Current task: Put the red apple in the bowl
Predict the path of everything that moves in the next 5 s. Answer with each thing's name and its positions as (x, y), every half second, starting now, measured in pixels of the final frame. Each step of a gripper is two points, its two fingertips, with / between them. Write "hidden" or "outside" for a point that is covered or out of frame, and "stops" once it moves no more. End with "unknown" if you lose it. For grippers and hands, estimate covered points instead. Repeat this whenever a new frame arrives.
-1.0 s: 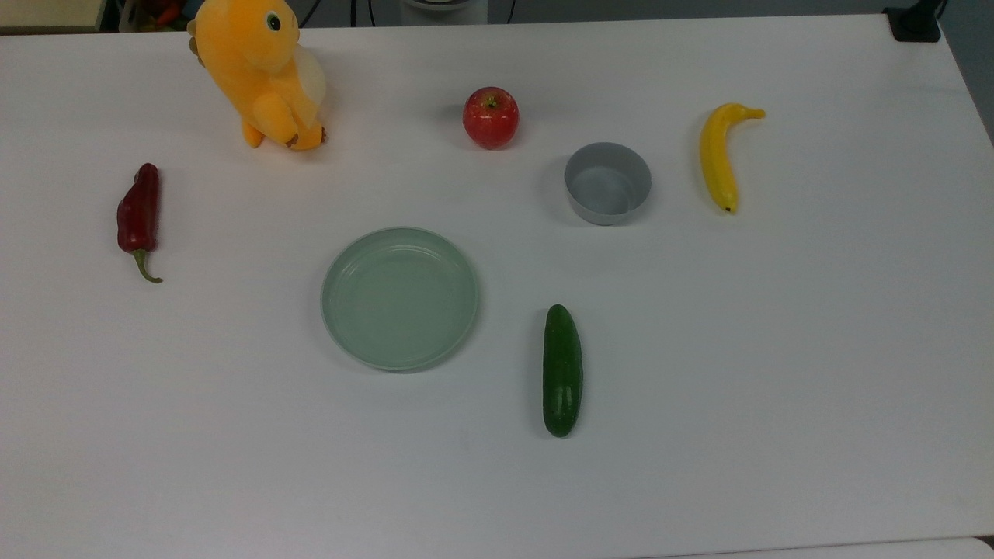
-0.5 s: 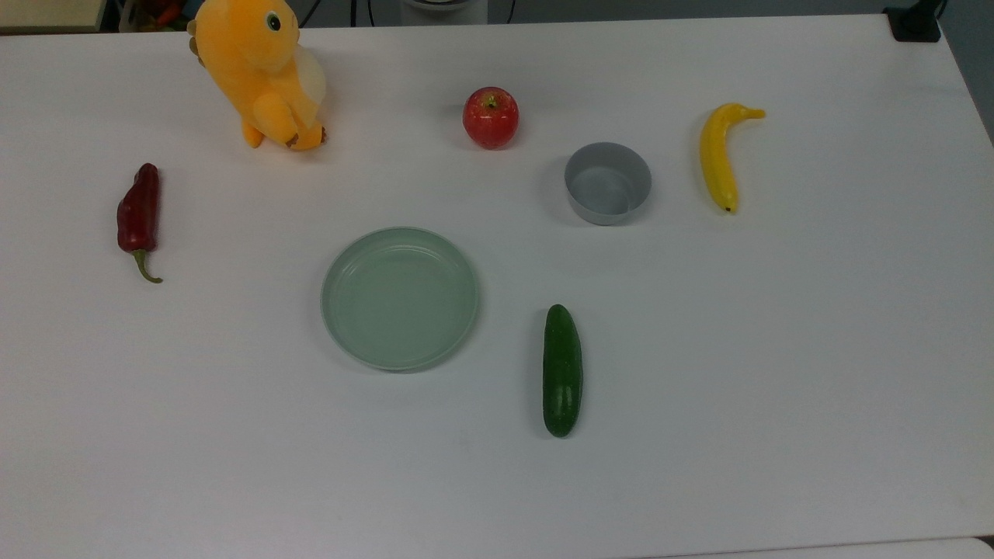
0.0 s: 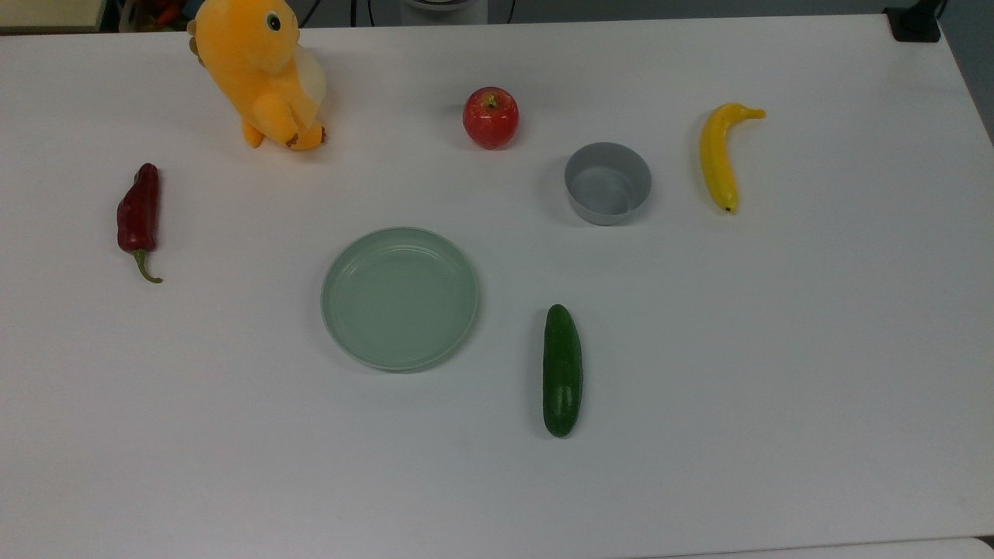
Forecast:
gripper: outside outside (382, 3)/outside (406, 49)/(481, 37) (411, 56)/(479, 41) (432, 66)/(495, 49) (446, 93)/(506, 75) (453, 110)/(511, 91) (462, 120)/(513, 103) stops

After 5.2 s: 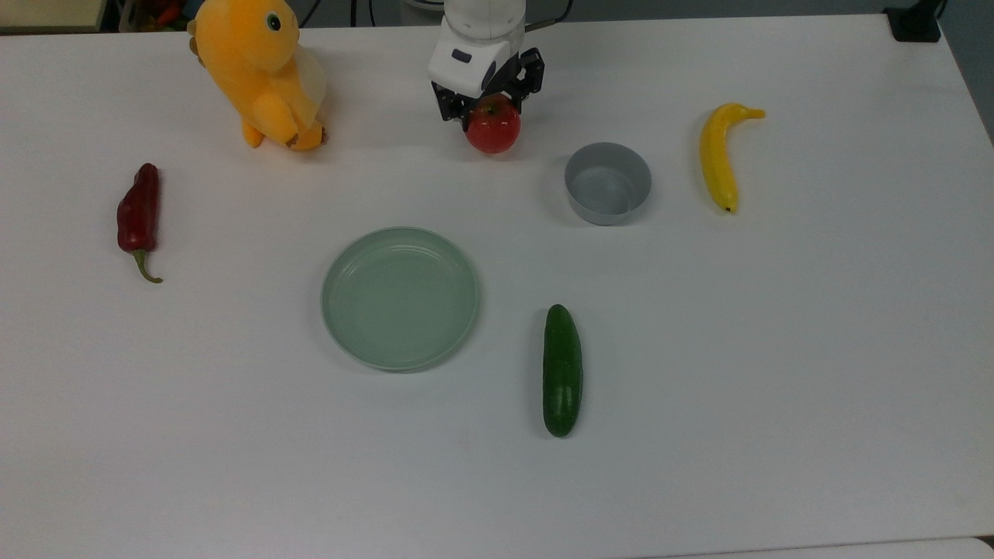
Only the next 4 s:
red apple: (492, 123) (514, 124) (559, 130) (590, 172) (608, 175) (618, 180) stops
gripper: (468, 125)/(514, 110) (487, 126)/(536, 111) (536, 134)/(584, 115) (567, 175)/(615, 155) (582, 172)/(630, 151) (588, 169)/(645, 142) (577, 163)/(640, 140) (489, 109)/(562, 95) (413, 56)/(494, 50)

